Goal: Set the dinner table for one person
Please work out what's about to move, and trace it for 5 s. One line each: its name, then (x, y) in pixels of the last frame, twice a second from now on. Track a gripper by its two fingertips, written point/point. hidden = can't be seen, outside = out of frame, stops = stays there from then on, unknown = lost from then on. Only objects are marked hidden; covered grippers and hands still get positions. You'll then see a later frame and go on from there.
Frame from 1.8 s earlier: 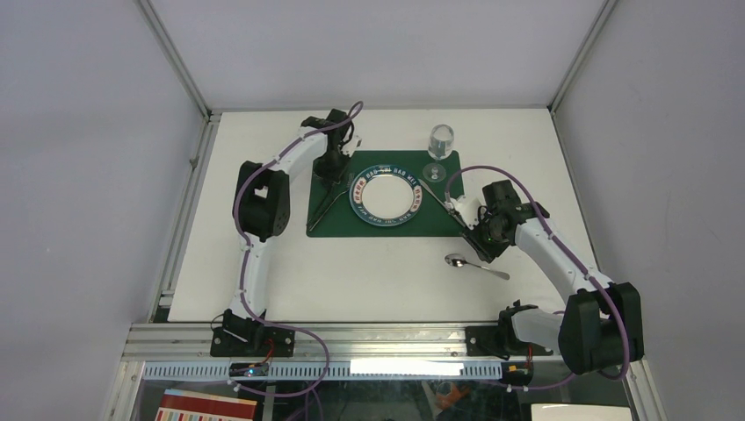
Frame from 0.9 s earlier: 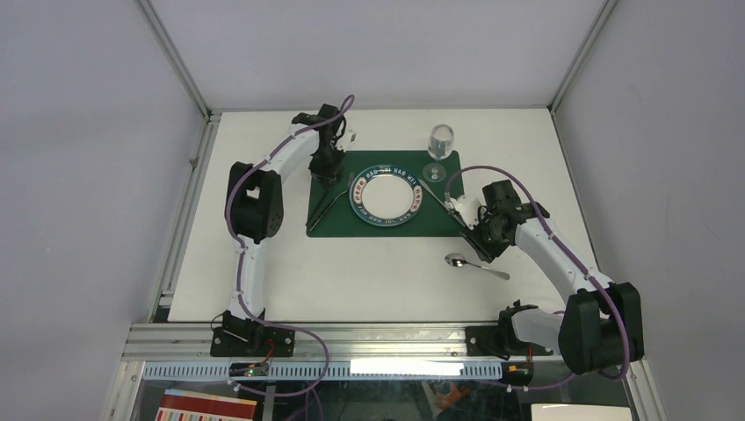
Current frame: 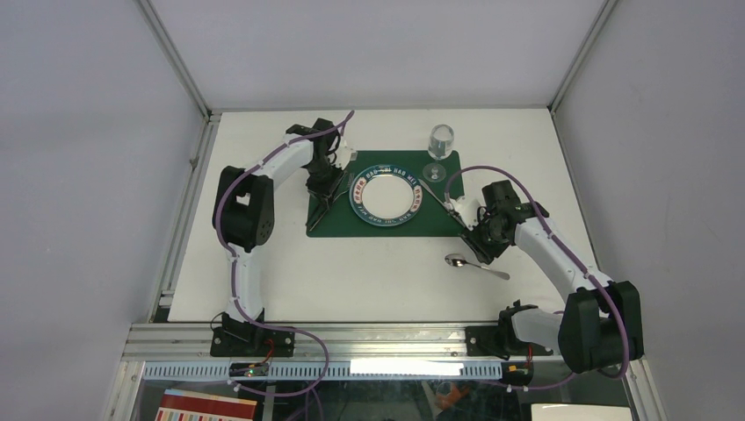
robot's left gripper: (327, 206)/(330, 208) (327, 203)/(331, 204) (330, 204)/(333, 206) (333, 205)/(336, 207) (345, 208)/(347, 210) (344, 208)/(347, 209) (335, 198)/(337, 199) (336, 185)/(347, 191) (329, 213)/(339, 218) (335, 207)/(346, 211) (336, 207)/(345, 210)

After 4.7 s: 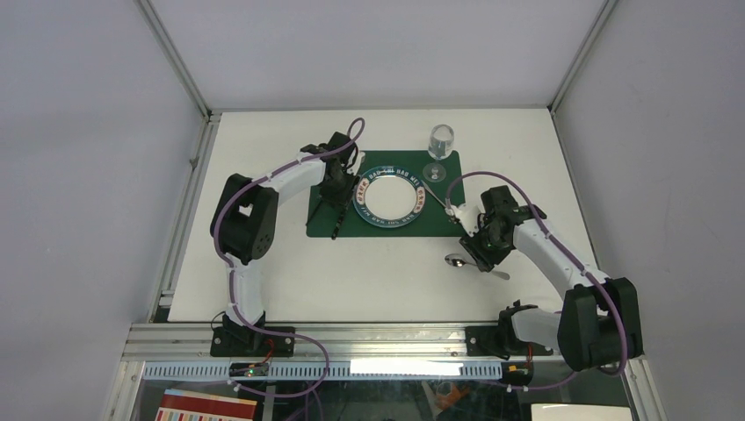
robot's left gripper: (334, 206)/(345, 210) (337, 207)/(344, 210) (337, 208)/(338, 208) (336, 204)/(337, 204) (332, 198)/(340, 201) (323, 178)/(337, 184) (308, 185)/(319, 189) (314, 190)/(324, 194) (322, 196)/(332, 200) stops

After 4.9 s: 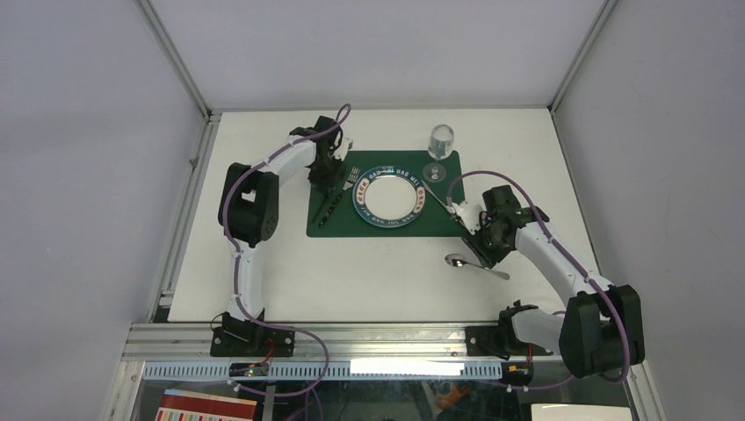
silver spoon: (476, 266) (476, 266) (476, 266) (477, 265) (478, 263) (484, 236) (482, 217) (461, 220) (449, 235) stops
robot's left gripper: (328, 195)/(330, 196) (326, 190)/(334, 193) (311, 153)/(325, 157) (298, 147)/(315, 153) (295, 149)/(312, 154) (296, 149)/(312, 154) (293, 151)/(310, 156) (325, 171)/(337, 177) (366, 195)/(373, 202) (415, 227)/(419, 234) (419, 223)/(422, 229)
robot's right gripper: (483, 264)/(490, 257) (483, 264)/(491, 256) (478, 268)/(486, 259) (477, 270)/(482, 264) (481, 265)/(481, 265) (489, 238)/(489, 238) (493, 216)/(493, 216) (465, 222)/(465, 222) (447, 249)/(447, 249) stops

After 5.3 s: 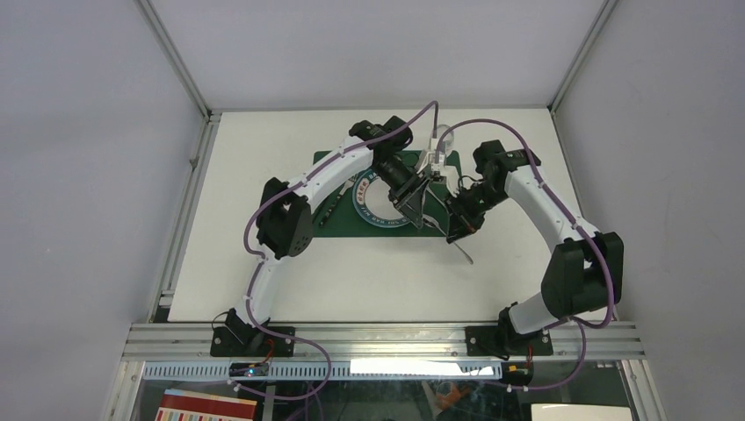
silver spoon: (447, 237) hidden hidden hidden hidden hidden hidden (440, 211) (443, 215) (446, 218) (449, 221)
robot's left gripper: (420, 221)/(423, 227) (411, 221)/(417, 228) (418, 202)/(422, 211) (415, 200)/(420, 206) (421, 200)/(425, 205) (424, 206)/(425, 208) (422, 211)/(422, 212) (418, 209)/(418, 209) (405, 193)/(406, 194) (415, 215)/(415, 216) (428, 219)/(428, 220)
robot's right gripper: (447, 241)/(447, 241) (453, 232)/(453, 232) (459, 241)/(459, 240) (458, 221)/(458, 221) (451, 219)/(451, 219) (447, 215)/(447, 215) (443, 215)/(446, 210) (462, 193)/(486, 173) (493, 172)/(509, 162) (477, 201)/(486, 192) (448, 228)/(451, 218)

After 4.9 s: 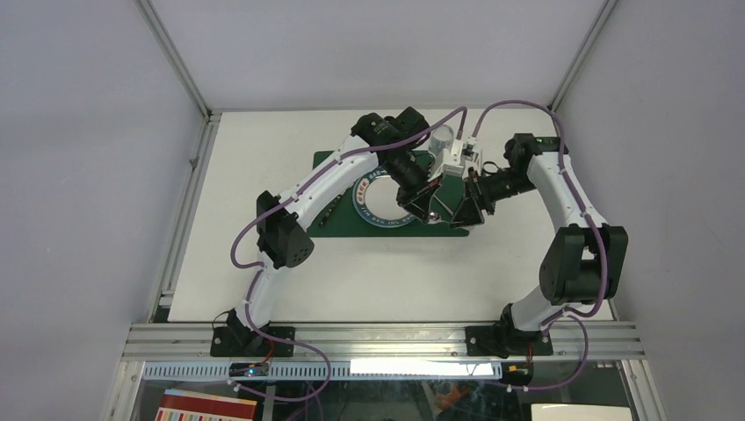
silver spoon: (449, 221) (446, 224) (443, 224) (452, 220) (469, 215) (470, 213) hidden hidden (473, 213) stops
robot's left gripper: (428, 221)/(428, 221) (423, 217)/(423, 217) (417, 216)/(417, 217) (414, 186)/(418, 210) (386, 155)/(395, 174) (361, 140)/(370, 157) (361, 147)/(370, 162) stops
robot's right gripper: (450, 226)/(454, 216) (441, 241)/(443, 232) (440, 240)/(440, 238) (451, 239)/(451, 239) (486, 231)/(486, 231) (506, 211)/(506, 211) (493, 218)/(493, 218) (488, 222)/(491, 212) (483, 217)/(489, 207) (477, 217)/(485, 209) (474, 229)/(480, 223)

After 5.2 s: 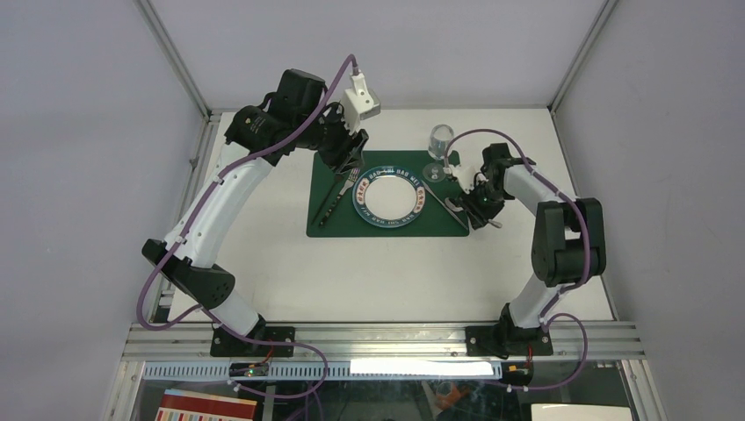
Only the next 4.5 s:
robot's right gripper: (474, 227)/(482, 220) (478, 218)/(485, 210) (481, 216)/(481, 215) (481, 221)/(481, 221) (476, 213)/(476, 213) (467, 215)/(471, 212) (463, 220)/(468, 216) (466, 217)/(466, 217) (464, 209)/(464, 209) (457, 207)/(457, 207)

